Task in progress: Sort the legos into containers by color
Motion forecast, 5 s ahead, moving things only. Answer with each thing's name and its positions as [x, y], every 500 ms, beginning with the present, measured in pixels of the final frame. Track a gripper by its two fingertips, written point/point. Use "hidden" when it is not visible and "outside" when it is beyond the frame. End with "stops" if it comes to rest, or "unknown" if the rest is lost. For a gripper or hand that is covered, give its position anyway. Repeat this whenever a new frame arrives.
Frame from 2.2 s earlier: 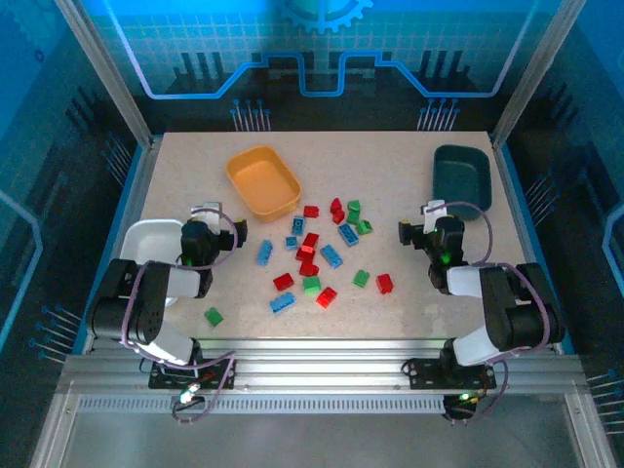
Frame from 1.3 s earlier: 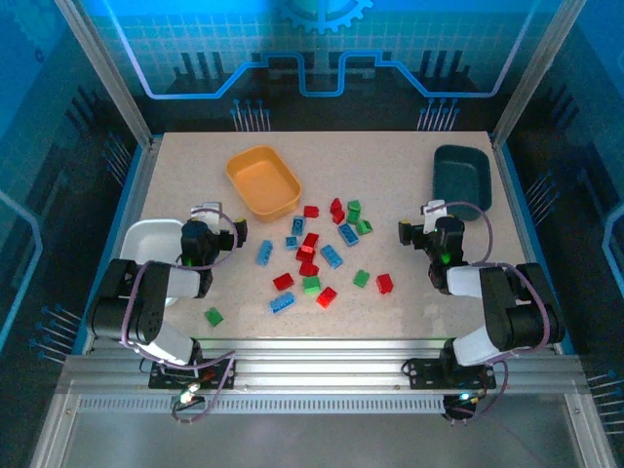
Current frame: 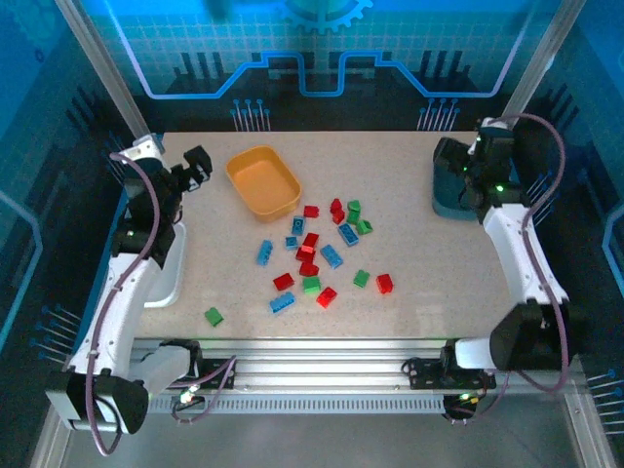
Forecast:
white container: [153, 262] [153, 262] [154, 262] [155, 261] [159, 257] [179, 239] [206, 211] [224, 197] [236, 188] [240, 185] [244, 182]
orange container: [264, 183] [264, 183] [264, 183] [264, 183] [264, 183] [264, 183] [269, 182] [285, 177] [298, 174] [303, 174] [308, 174]
dark green container: [462, 181] [462, 181] [462, 181] [462, 181] [462, 181] [452, 177] [411, 163] [376, 163] [357, 166] [362, 171] [368, 176]
robot's left gripper: [161, 167]/[196, 151] [174, 223]/[198, 207] [176, 245]/[194, 234] [176, 256]/[192, 245] [187, 248]/[195, 243] [200, 213]/[202, 213] [233, 193]/[234, 193] [252, 182]/[253, 181] [266, 172]/[268, 172] [266, 171]/[279, 168] [237, 162]/[253, 157]
robot's right gripper: [445, 146]/[478, 158] [422, 173]/[453, 182] [422, 184]/[448, 190] [421, 186]/[446, 192] [424, 192]/[445, 198] [427, 186]/[429, 186] [372, 170]/[374, 170] [342, 174]/[344, 174] [334, 188]/[336, 188] [338, 188]/[348, 189] [374, 171]/[393, 173]

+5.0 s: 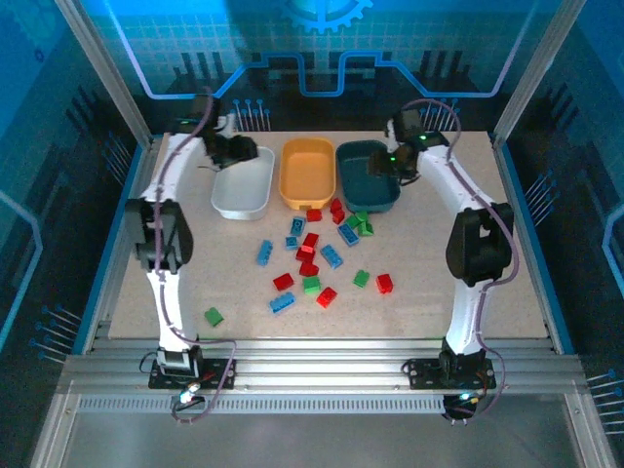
white container: [244, 182] [245, 182] [250, 180] [255, 173] stops
red lego brick: [384, 284] [384, 284] [384, 284] [384, 284] [384, 284] [384, 284] [384, 284] [384, 284] hidden hidden [369, 180]
robot's left gripper: [239, 162]/[255, 157] [217, 194]/[230, 188] [225, 191]/[232, 188] [229, 177]/[237, 174] [230, 187]/[243, 181] [201, 154]/[229, 140] [206, 222]/[219, 197] [230, 255]/[238, 232] [237, 260]/[247, 239] [271, 258]/[292, 242] [280, 252]/[302, 238]
robot's right gripper: [373, 171]/[392, 173] [389, 193]/[406, 195] [387, 191]/[392, 191] [387, 191]/[392, 192] [382, 190]/[396, 192] [393, 176]/[417, 180] [380, 234]/[410, 237] [374, 283]/[398, 280] [381, 279]/[392, 278] [370, 184]/[380, 185] [362, 178]/[376, 178]

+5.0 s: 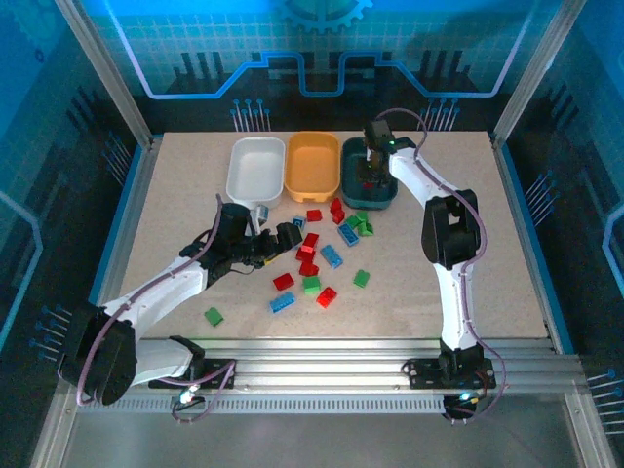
green lego brick: [361, 279] [361, 279] [361, 279] hidden hidden hidden hidden hidden hidden [319, 188] [319, 188]
robot's left gripper: [280, 252]/[302, 238] [273, 250]/[296, 237] [255, 274]/[278, 259] [255, 273]/[277, 258] [256, 275]/[280, 260] [268, 261]/[291, 245] [255, 251]/[275, 232] [247, 260]/[268, 241] [242, 261]/[266, 244] [251, 253]/[274, 245] [258, 255]/[268, 255]
robot's right gripper: [362, 178]/[376, 178] [370, 192]/[395, 192] [350, 268]/[379, 268] [353, 278]/[371, 279] [361, 277]/[371, 277] [368, 257]/[378, 257] [354, 222]/[364, 222] [332, 190]/[342, 190] [319, 174]/[330, 173] [321, 179]/[340, 177] [355, 231]/[374, 230]

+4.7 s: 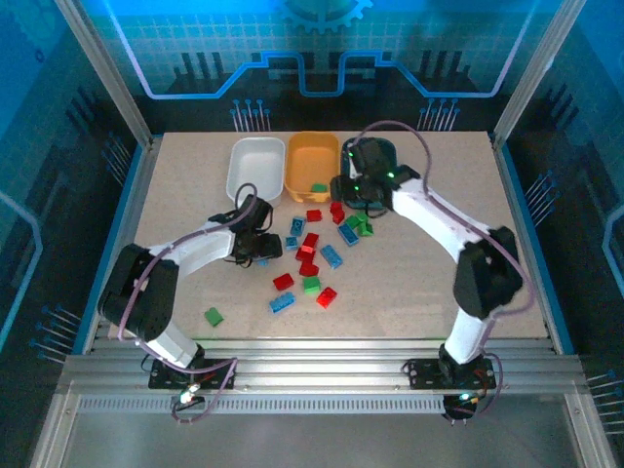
blue lego brick: [264, 253] [264, 253] hidden hidden [270, 187] [267, 191] stops
red lego brick: [327, 297] [327, 297] [327, 297] [327, 297] [327, 297] [327, 297] [327, 297] [346, 289] [356, 285] hidden hidden
robot's left gripper: [251, 256]/[274, 252] [260, 255]/[267, 254] [266, 180]/[273, 179] [258, 181]/[265, 179] [255, 174]/[274, 169] [241, 218]/[266, 203] [237, 245]/[261, 228] [240, 242]/[264, 225] [244, 243]/[269, 225] stops
robot's right gripper: [336, 191]/[356, 190] [366, 238]/[385, 239] [384, 243]/[404, 246] [392, 249]/[414, 254] [389, 250]/[412, 254] [339, 287]/[366, 279] [316, 303]/[345, 294] [349, 292]/[377, 286] [343, 284]/[372, 284] [356, 282]/[375, 286] [373, 277]/[382, 278]

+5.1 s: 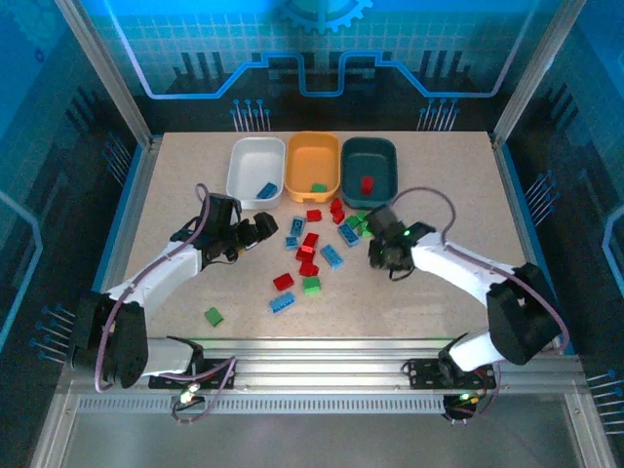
robot's left gripper: [248, 244]/[273, 228] [250, 236]/[276, 221] [247, 243]/[274, 229] [261, 254]/[288, 244] [251, 251]/[280, 240] [224, 260]/[251, 241] [225, 266]/[252, 247] [229, 269]/[256, 251] [230, 271]/[257, 253] [230, 270]/[256, 252] [226, 256]/[252, 237]
robot's right gripper: [379, 259]/[388, 260] [367, 181]/[376, 182] [361, 182]/[378, 182] [364, 196]/[380, 196] [322, 255]/[343, 248] [307, 287]/[330, 278] [310, 283]/[320, 279] [322, 267]/[340, 261] [308, 289]/[330, 280] [320, 284]/[332, 279] [331, 200]/[344, 197]

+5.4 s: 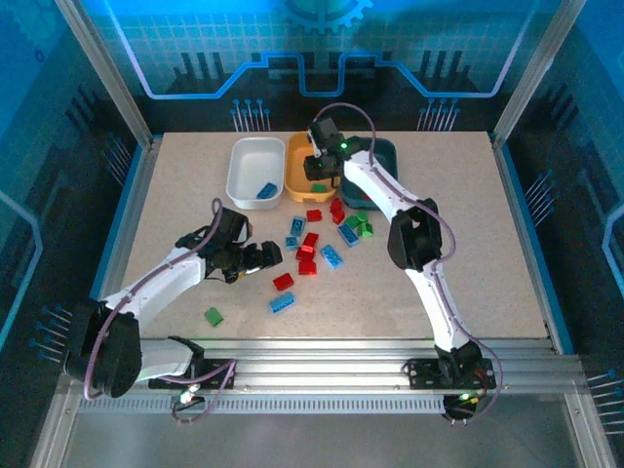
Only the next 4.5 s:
blue lego brick: [282, 302] [282, 303] [283, 304] [285, 304] [293, 304] hidden hidden [274, 185] [274, 187] hidden
robot's left gripper: [248, 271]/[277, 260] [253, 284]/[283, 276] [263, 289]/[294, 291] [280, 306]/[301, 312] [290, 304]/[297, 307] [289, 206]/[297, 206] [274, 182]/[281, 180] [268, 185]/[278, 182] [261, 182]/[285, 175] [251, 223]/[278, 209]
robot's right gripper: [312, 172]/[324, 169] [309, 181]/[326, 177] [320, 174]/[341, 170] [354, 221]/[376, 218] [366, 231]/[389, 229] [372, 233]/[394, 233] [373, 241]/[395, 241] [373, 241]/[396, 241] [374, 241]/[397, 241] [361, 233]/[382, 234]

